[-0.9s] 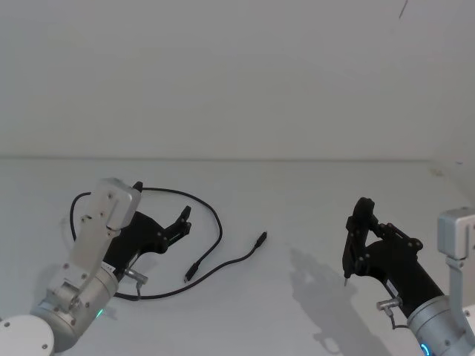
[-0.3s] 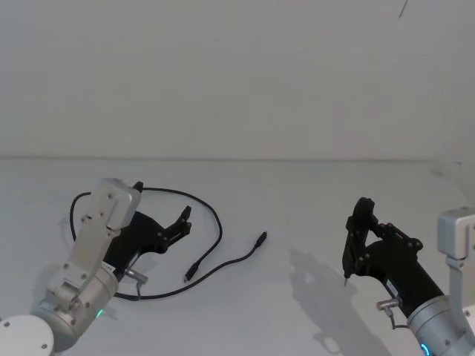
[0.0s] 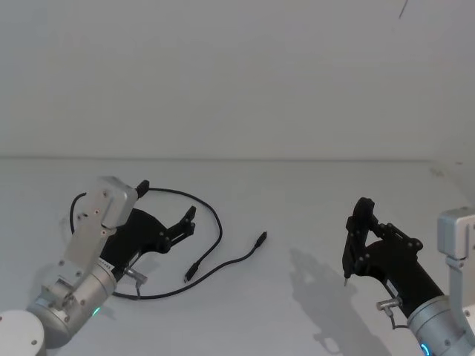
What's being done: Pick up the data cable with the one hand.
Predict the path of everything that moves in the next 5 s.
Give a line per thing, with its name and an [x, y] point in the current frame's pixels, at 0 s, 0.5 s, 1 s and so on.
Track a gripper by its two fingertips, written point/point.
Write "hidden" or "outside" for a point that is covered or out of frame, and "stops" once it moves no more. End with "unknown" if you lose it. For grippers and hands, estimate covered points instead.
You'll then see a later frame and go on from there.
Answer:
black electric screwdriver: [356, 238] [356, 238] [356, 238] [356, 238] [356, 238] [356, 238] [356, 238] [356, 238] [350, 229] [340, 213] [325, 195]
left gripper: [147, 182]/[194, 208] [165, 204]/[206, 234] [181, 230]/[216, 263] [198, 243]/[229, 278] [211, 243]/[240, 272] [222, 250]/[239, 265] [231, 258]/[237, 264] [231, 254]/[234, 261] [227, 254]/[230, 261] [222, 258]/[225, 265] [220, 259]/[223, 266]
right gripper: [351, 221]/[368, 217] [351, 221]/[368, 217] [351, 221]/[368, 217] [351, 219]/[368, 215] [351, 217]/[368, 213] [351, 217]/[368, 213] [351, 220]/[368, 216] [351, 221]/[368, 217] [346, 211]/[363, 208] [337, 195]/[354, 193] [323, 176]/[341, 175]

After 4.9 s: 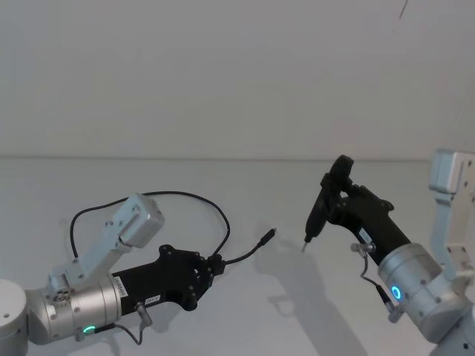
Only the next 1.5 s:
black electric screwdriver: [327, 197] [316, 187] [308, 179] [302, 178]
right gripper: [325, 179]/[343, 177] [316, 167]/[333, 166] [307, 159]/[324, 159] [301, 158]/[318, 157]

